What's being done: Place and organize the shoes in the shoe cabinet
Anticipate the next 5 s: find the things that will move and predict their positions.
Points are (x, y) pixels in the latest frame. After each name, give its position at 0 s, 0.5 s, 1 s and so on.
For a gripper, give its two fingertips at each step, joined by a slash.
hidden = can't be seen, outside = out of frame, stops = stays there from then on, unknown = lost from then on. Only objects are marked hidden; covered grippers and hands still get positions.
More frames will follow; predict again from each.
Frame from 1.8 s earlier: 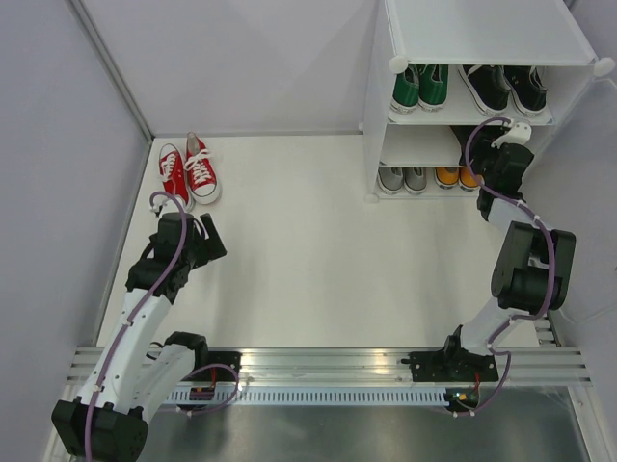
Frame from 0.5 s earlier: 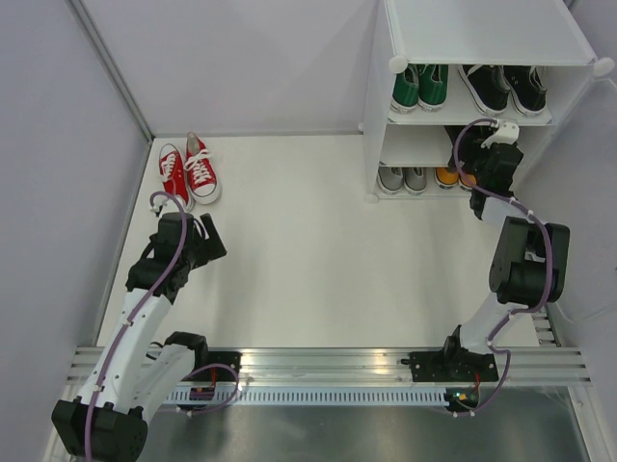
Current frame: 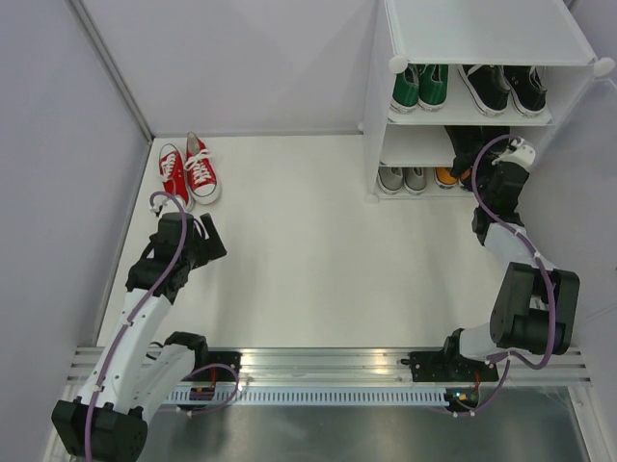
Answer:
red sneaker: (202, 170) (202, 170) (202, 170) (202, 170) (202, 170) (202, 170) (202, 170) (202, 170) (202, 170) (204, 163) (248, 191)
robot's left gripper: (186, 256)/(219, 243) (186, 255)/(218, 243) (187, 255)/(219, 243) (187, 255)/(220, 243) (189, 256)/(221, 244) (199, 239)/(229, 226) (184, 205)/(205, 190) (199, 217)/(215, 194) (207, 208)/(210, 181) (212, 194)/(212, 190) (254, 211)/(256, 204)
robot's right gripper: (457, 159)/(480, 171) (462, 155)/(474, 160) (458, 151)/(467, 155) (457, 152)/(471, 157) (460, 162)/(489, 174) (421, 191)/(452, 196) (390, 220)/(417, 217) (381, 229)/(406, 225) (378, 233)/(402, 227) stops

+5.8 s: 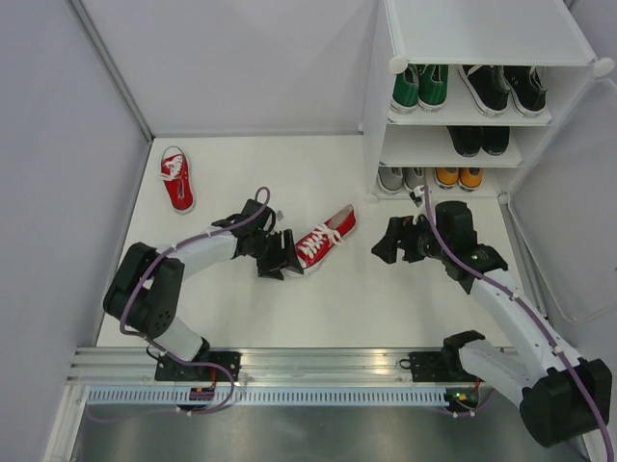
red sneaker: (322, 241) (319, 241) (320, 243) (322, 250) (324, 258) (325, 267) (326, 269) (332, 269) (378, 252) (403, 199) (419, 160)
robot's left gripper: (285, 277)/(303, 271) (251, 246)/(280, 240) (202, 241)/(236, 234) (187, 246)/(222, 239) stops
robot's right gripper: (373, 250)/(396, 245) (338, 227)/(357, 214) (342, 225)/(356, 207) (351, 218)/(352, 217) (357, 277)/(364, 274) (336, 287)/(347, 281) (324, 296)/(335, 290) (329, 297)/(329, 297) (370, 282)/(370, 282) (404, 235)/(404, 235) (414, 183)/(414, 183)

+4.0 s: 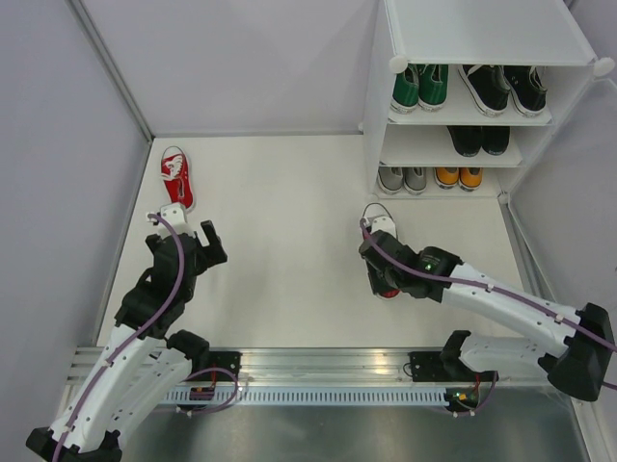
red sneaker: (382, 250) (405, 195) (419, 159) (416, 143) (415, 141) (415, 143) (415, 143) (415, 142) (417, 139) (428, 132) (432, 129)
robot's right gripper: (374, 281)/(374, 281) (404, 229)/(404, 229) (416, 182)/(416, 182) (415, 165)/(415, 165) (407, 165)/(429, 159) (415, 158)/(446, 154) (422, 165)/(453, 166) (416, 169)/(436, 169) (420, 162)/(442, 162) (423, 154)/(445, 156) (426, 143)/(447, 145)

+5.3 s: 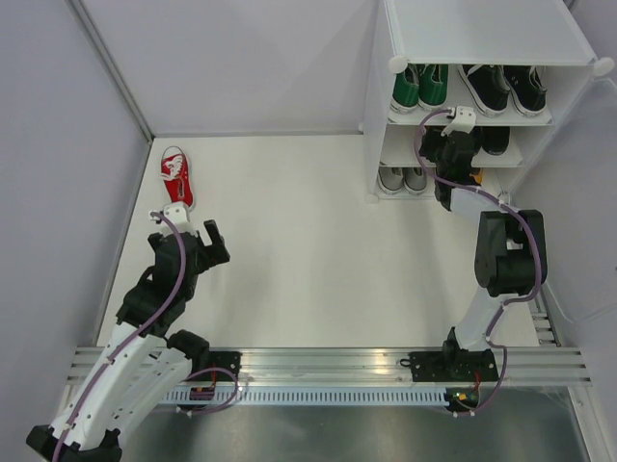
red sneaker: (176, 179) (176, 179) (176, 179) (176, 179) (176, 179) (176, 179) (177, 179) (180, 181) (183, 183) (251, 207) (330, 239)
robot's left gripper: (186, 246)/(221, 238) (187, 245)/(222, 237) (187, 246)/(222, 237) (188, 246)/(223, 238) (200, 241)/(235, 235) (170, 213)/(191, 197) (168, 209)/(179, 195) (166, 204)/(178, 189) (176, 202)/(176, 202) (258, 226)/(258, 226) (329, 271)/(338, 268)
robot's right gripper: (427, 138)/(449, 140) (426, 139)/(454, 143) (426, 151)/(456, 155) (432, 161)/(464, 168) (432, 186)/(465, 193) (407, 208)/(436, 209) (390, 223)/(417, 220) (387, 226)/(414, 221) (387, 225)/(414, 220) (382, 230)/(408, 225) (371, 249)/(397, 242)

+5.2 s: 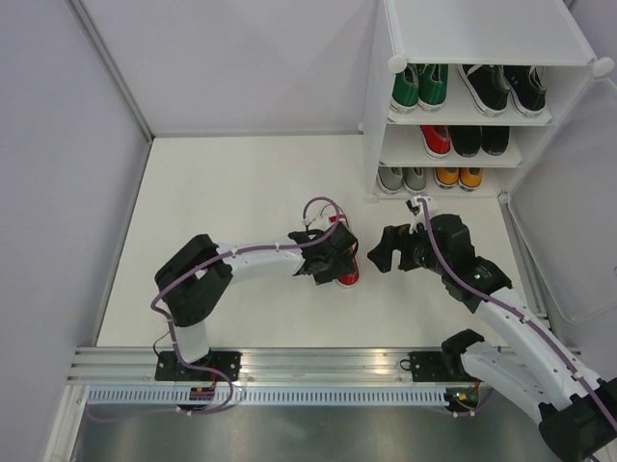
red sneaker: (338, 245) (338, 245) (338, 245) (338, 245) (338, 245) (358, 248) (404, 218) (406, 168) (404, 148) (400, 142) (401, 142)
robot's left gripper: (332, 278)/(352, 271) (288, 253)/(315, 240) (203, 250)/(231, 234) (191, 253)/(222, 240) (187, 252)/(219, 240) stops
robot's right gripper: (369, 254)/(396, 247) (361, 266)/(385, 259) (343, 268)/(356, 263) (353, 258)/(361, 257) (348, 264)/(355, 262) (378, 258)/(378, 258) (426, 231)/(426, 231) (430, 180)/(430, 180) (420, 158)/(420, 158) (410, 143)/(424, 147) (411, 151)/(434, 157)

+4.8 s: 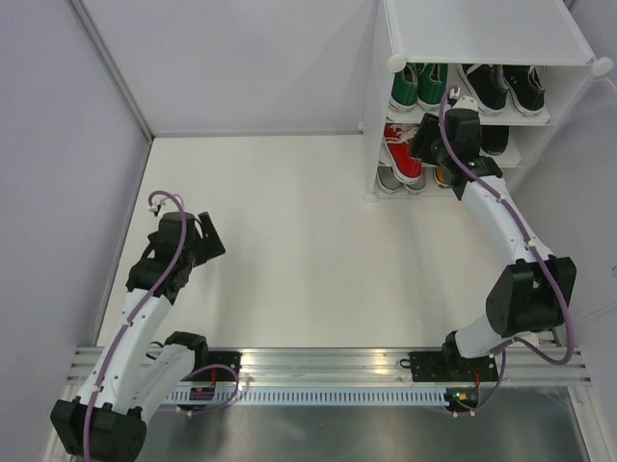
robot's right gripper: (411, 144)/(431, 149) (402, 172)/(427, 176) (400, 170)/(418, 172) (398, 159)/(416, 160) (395, 152)/(413, 153) (395, 149)/(413, 151) (396, 153)/(422, 155) (433, 154)/(467, 161) (490, 139)/(534, 155) outside outside

